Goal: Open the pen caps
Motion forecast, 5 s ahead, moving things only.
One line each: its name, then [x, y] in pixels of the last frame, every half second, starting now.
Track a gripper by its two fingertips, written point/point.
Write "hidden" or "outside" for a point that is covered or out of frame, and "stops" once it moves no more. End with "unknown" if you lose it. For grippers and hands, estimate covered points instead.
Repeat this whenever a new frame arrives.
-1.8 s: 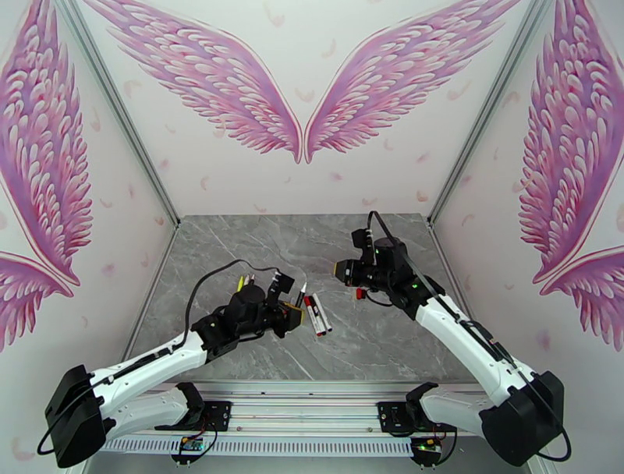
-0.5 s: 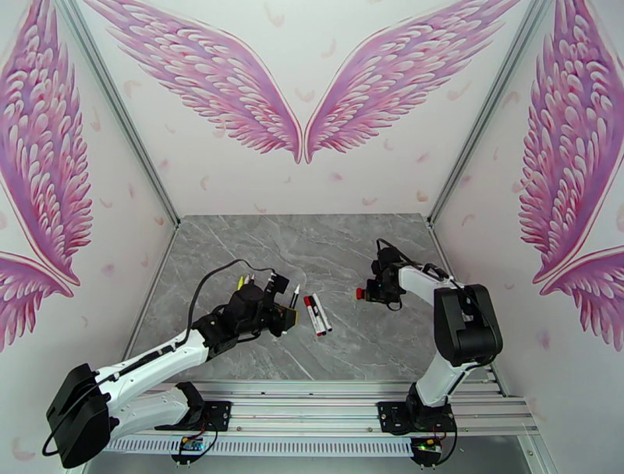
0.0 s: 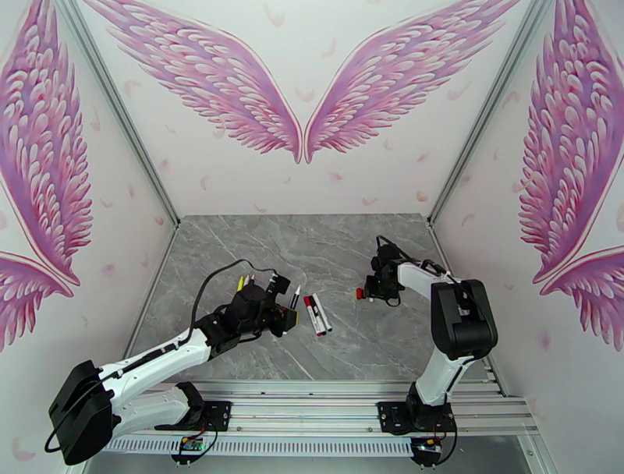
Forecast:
black pen with white tip: [293, 307] [293, 307] [293, 307] [285, 306] hidden hidden hidden hidden hidden [250, 291] hidden
left gripper: [289, 310]/[294, 312] [290, 309]/[295, 311] [290, 309]/[295, 311] [281, 307]/[287, 309] [271, 303]/[277, 305] [261, 298]/[267, 300] [251, 293]/[256, 295] [249, 292]/[257, 295] [248, 292]/[257, 295] [250, 293]/[261, 295] [273, 301]/[284, 302]
right gripper: [369, 296]/[374, 296] [368, 296]/[373, 296] [364, 294]/[372, 294] [364, 283]/[373, 283] [348, 291]/[358, 292] [332, 301]/[342, 303] [315, 311]/[326, 313] [316, 310]/[326, 312] [316, 310]/[327, 312] [318, 310]/[328, 312] [323, 315]/[334, 317]

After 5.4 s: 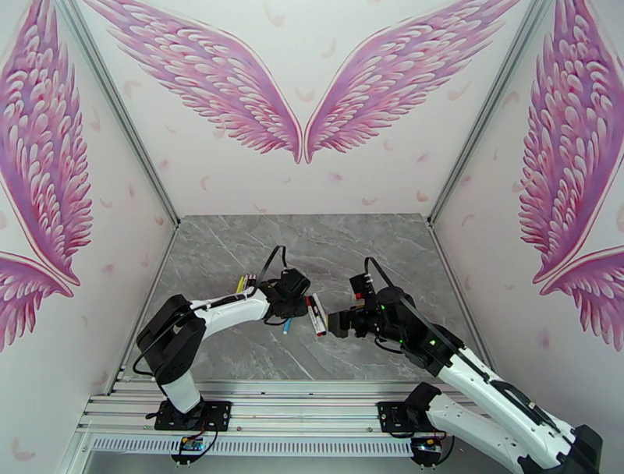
white marker with red end: [313, 317] [313, 317] [313, 317] [311, 318] [304, 318] [298, 314] [292, 309] [293, 309] [298, 313] [303, 316] [304, 315]
red marker cap: [307, 301] hidden hidden hidden hidden hidden [293, 287] [297, 289] [304, 294] [310, 297] hidden
left gripper: [294, 308]/[305, 309] [308, 312]/[318, 310] [309, 315]/[317, 313] [308, 317]/[314, 315] [300, 318]/[307, 316] [294, 312]/[301, 312] [288, 307]/[295, 308] [289, 306]/[296, 308] [296, 309]/[302, 311] [301, 311]/[307, 314] [302, 310]/[308, 313]
right gripper: [328, 322]/[338, 324] [330, 323]/[341, 325] [332, 324]/[342, 326] [332, 325]/[343, 327] [332, 324]/[342, 326] [326, 316]/[337, 318] [321, 308]/[332, 310] [316, 302]/[326, 304] [310, 297]/[321, 299] [305, 292]/[316, 295] [307, 292]/[316, 295]

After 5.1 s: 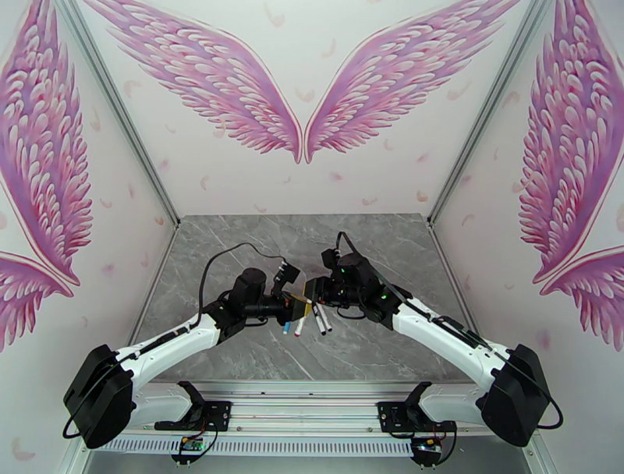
white marker with red end: [304, 315] [304, 314] [304, 314] [305, 313] [313, 311] [318, 314] [303, 310] [287, 306] [281, 307] [281, 312] [282, 315]
left gripper: [302, 310]/[308, 313] [302, 310]/[308, 313] [302, 309]/[308, 312] [303, 309]/[309, 312] [311, 308]/[318, 311] [316, 310]/[322, 313] [301, 307]/[307, 309] [285, 303]/[291, 305] [279, 304]/[285, 306] [280, 308]/[285, 310] [280, 311]/[286, 313]
right gripper: [307, 293]/[316, 296] [307, 292]/[316, 295] [308, 292]/[315, 295] [309, 291]/[316, 294] [318, 291]/[324, 294] [322, 292]/[328, 295] [339, 290]/[345, 292] [358, 288]/[364, 290] [367, 289]/[373, 290] [370, 292]/[376, 293] [372, 294]/[377, 294]

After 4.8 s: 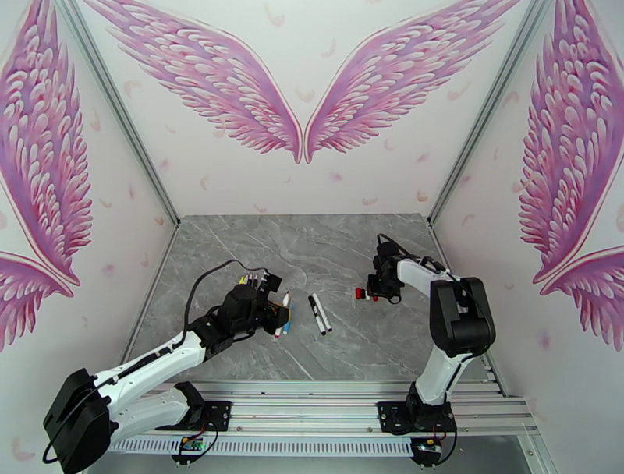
white marker with red end: [282, 315] [282, 315] [282, 315] [276, 307] [268, 300] [262, 297] [260, 295] [258, 294] [258, 294] hidden [258, 294]
left gripper: [280, 311]/[286, 313] [280, 311]/[286, 313] [280, 311]/[286, 313] [274, 304]/[280, 306] [266, 298]/[272, 300] [260, 295]/[266, 297] [258, 293]/[264, 295] [254, 292]/[263, 295] [258, 291]/[268, 294] [277, 303]/[288, 305] [302, 311]/[312, 310]
right gripper: [372, 295]/[378, 295] [370, 294]/[376, 294] [367, 290]/[376, 291] [354, 292]/[364, 294] [337, 301]/[347, 303] [323, 310]/[334, 312] [320, 311]/[331, 313] [317, 311]/[328, 313] [315, 313]/[326, 315] [321, 318]/[331, 320] [329, 326]/[340, 328]

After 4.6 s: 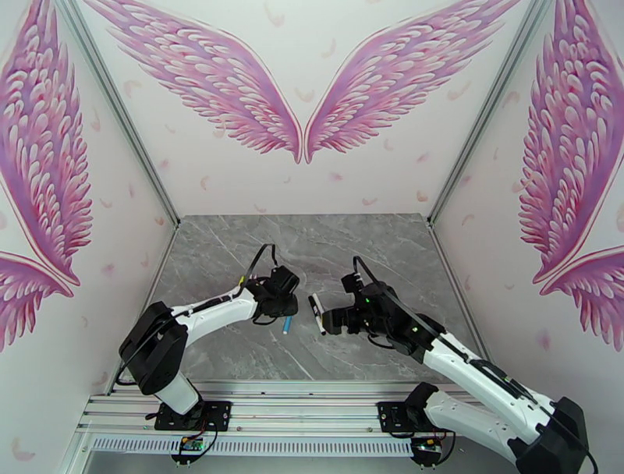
white marker with black end: [318, 316] [318, 316] [318, 316] [317, 316] [305, 317] [306, 312] [307, 307] [308, 306] [309, 306] [311, 308] [312, 310]
black marker cap: [312, 301] hidden hidden hidden hidden hidden hidden hidden [316, 286] [318, 289] [319, 292]
left gripper: [284, 308]/[294, 309] [309, 312]/[319, 310] [313, 316]/[322, 313] [313, 316]/[320, 314] [302, 316]/[309, 315] [303, 310]/[310, 310] [305, 305]/[311, 306] [306, 303]/[312, 305] [308, 302]/[313, 305] [309, 304]/[315, 307] [311, 306]/[316, 309]
right gripper: [323, 320]/[333, 322] [331, 328]/[342, 330] [334, 330]/[345, 332] [334, 330]/[345, 332] [334, 330]/[345, 332] [331, 323]/[342, 325] [327, 313]/[338, 315] [320, 295]/[331, 298] [316, 284]/[326, 287] [316, 287]/[325, 290] [316, 290]/[324, 293]

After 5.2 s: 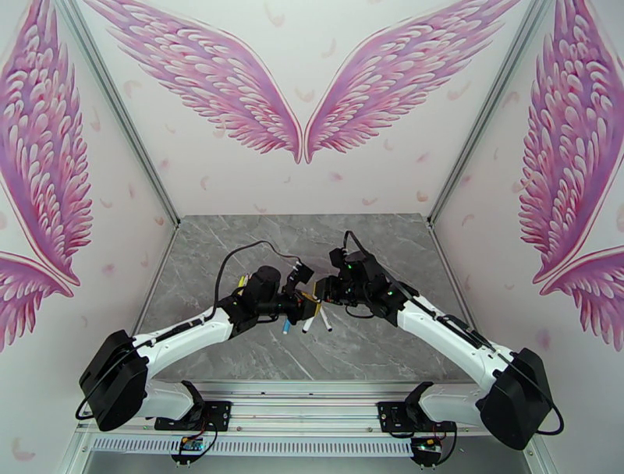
white marker with black end: [313, 311] [311, 311] [309, 312] [306, 313] [303, 313] [300, 313] [295, 309] [287, 303] stops
black marker cap: [320, 293] hidden hidden hidden hidden hidden hidden hidden hidden hidden [378, 297]
left gripper: [311, 307]/[317, 310] [309, 307]/[316, 310] [307, 308]/[314, 311] [304, 309]/[311, 311] [302, 309]/[308, 312] [298, 309]/[304, 311] [293, 305]/[299, 307] [285, 299]/[291, 301] stops
right gripper: [316, 291]/[324, 294] [314, 291]/[321, 294] [312, 291]/[319, 294] [322, 287]/[328, 290] [333, 284]/[339, 286] [345, 282]/[351, 283] [366, 286]/[371, 287] [371, 290]/[377, 291] [374, 292]/[380, 293] stops

